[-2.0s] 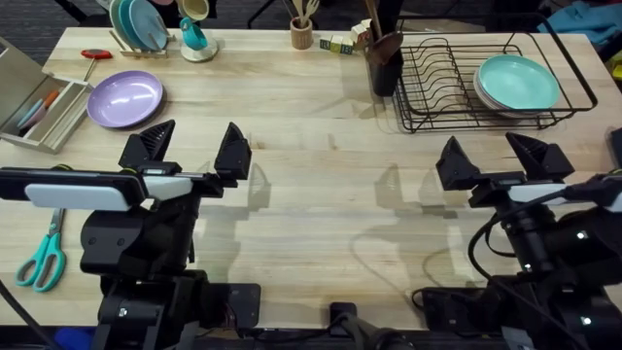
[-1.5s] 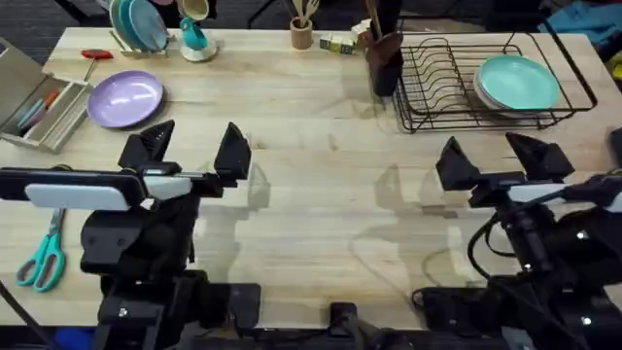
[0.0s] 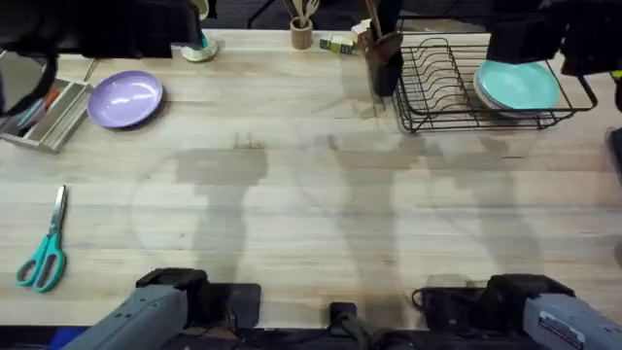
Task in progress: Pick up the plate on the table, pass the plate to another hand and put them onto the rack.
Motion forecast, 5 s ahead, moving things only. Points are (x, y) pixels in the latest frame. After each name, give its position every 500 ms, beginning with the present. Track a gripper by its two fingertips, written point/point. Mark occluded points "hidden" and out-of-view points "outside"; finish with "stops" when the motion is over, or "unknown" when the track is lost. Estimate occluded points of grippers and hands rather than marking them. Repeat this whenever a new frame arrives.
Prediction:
purple plate: (124, 99) (124, 99) (124, 99) (124, 99) (124, 99) (124, 99) (124, 99) (124, 101) (124, 105) (129, 112) (128, 110)
left gripper: (136, 41)/(202, 45) (119, 39)/(189, 41) (56, 70)/(121, 51) (56, 102)/(111, 77) (66, 125)/(110, 96) (87, 136)/(120, 104) (96, 141)/(121, 115) (99, 141)/(114, 126) (101, 140)/(110, 131) (104, 143)/(111, 137) (87, 124)/(95, 119)

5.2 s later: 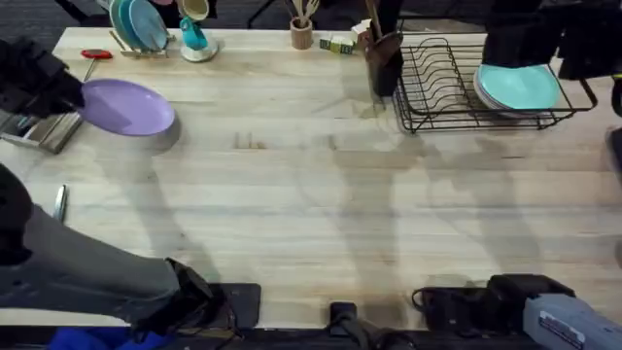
purple plate: (124, 107) (161, 66) (220, 57) (270, 74) (289, 81) (294, 83) (294, 83) (294, 83) (294, 82) (293, 83) (291, 89)
left gripper: (75, 110)/(84, 105) (111, 60)/(121, 56) (173, 41)/(181, 37) (226, 51)/(233, 44) (246, 56)/(253, 49) (251, 57)/(258, 51) (251, 57)/(258, 51) (251, 57)/(258, 51) (251, 57)/(258, 51) (249, 58)/(261, 51) (243, 59)/(268, 49)
right gripper: (482, 63)/(545, 63) (474, 47)/(536, 52) (445, 43)/(505, 51) (395, 68)/(442, 80) (379, 76)/(420, 87) (375, 78)/(415, 87) (367, 83)/(400, 90) (348, 89)/(374, 93) (328, 93)/(350, 94) (325, 96)/(342, 98) (330, 97)/(342, 98)

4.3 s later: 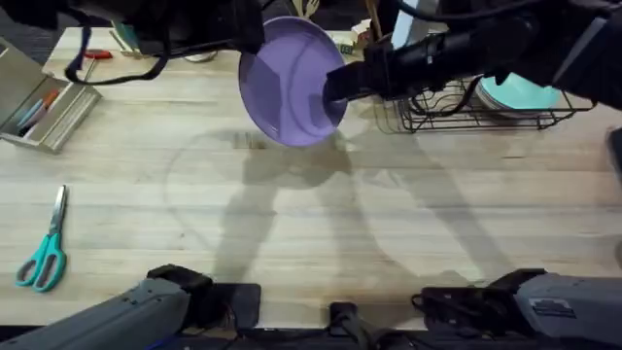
purple plate: (294, 81) (292, 86) (290, 92) (291, 98) (293, 103) (340, 93) (397, 78) (455, 64) (456, 42) (458, 20) (457, 6)
left gripper: (251, 57)/(258, 52) (245, 59)/(265, 49) (240, 60)/(273, 47) (236, 56)/(280, 46) (232, 50)/(287, 46) (232, 44)/(289, 42) (233, 37)/(290, 37) (233, 31)/(291, 32) stops
right gripper: (324, 96)/(342, 97) (328, 97)/(342, 98) (333, 97)/(341, 99) (335, 99)/(342, 100) (337, 101)/(344, 103) (386, 87)/(394, 91) (448, 69)/(457, 76) (509, 52)/(519, 60) outside outside outside

